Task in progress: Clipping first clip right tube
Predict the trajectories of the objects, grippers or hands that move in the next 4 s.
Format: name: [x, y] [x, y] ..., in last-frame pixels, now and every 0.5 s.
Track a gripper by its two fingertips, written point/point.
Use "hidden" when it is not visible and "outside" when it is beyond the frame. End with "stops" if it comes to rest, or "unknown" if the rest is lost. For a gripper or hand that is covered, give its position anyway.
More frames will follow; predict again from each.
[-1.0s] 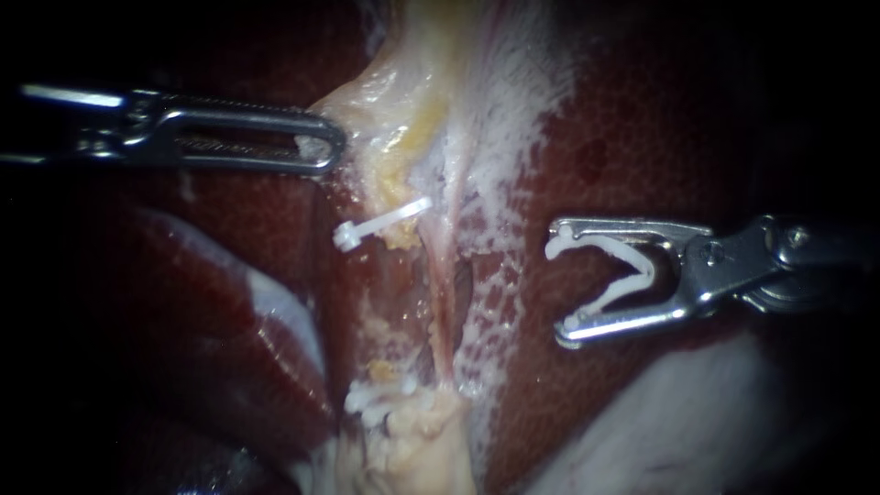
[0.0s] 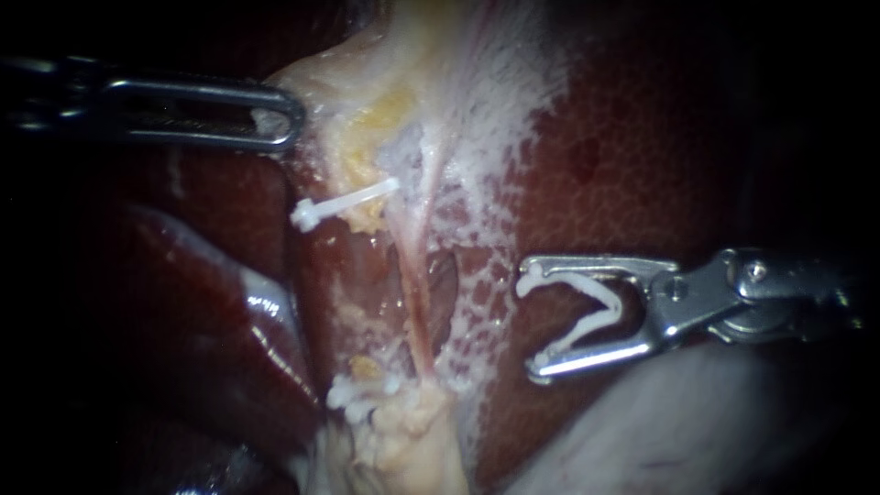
white surgical clip: [571, 318] [512, 346] [474, 352] [472, 350] [469, 348] [462, 350] [448, 357] [445, 376] [443, 395]
right gripper: [521, 267]/[531, 373] [466, 302]/[474, 397] [430, 311]/[443, 397] [427, 311]/[442, 396] [424, 312]/[441, 395] [417, 315]/[434, 398] [406, 323]/[418, 407] [402, 344]/[418, 429] [398, 364]/[418, 452]

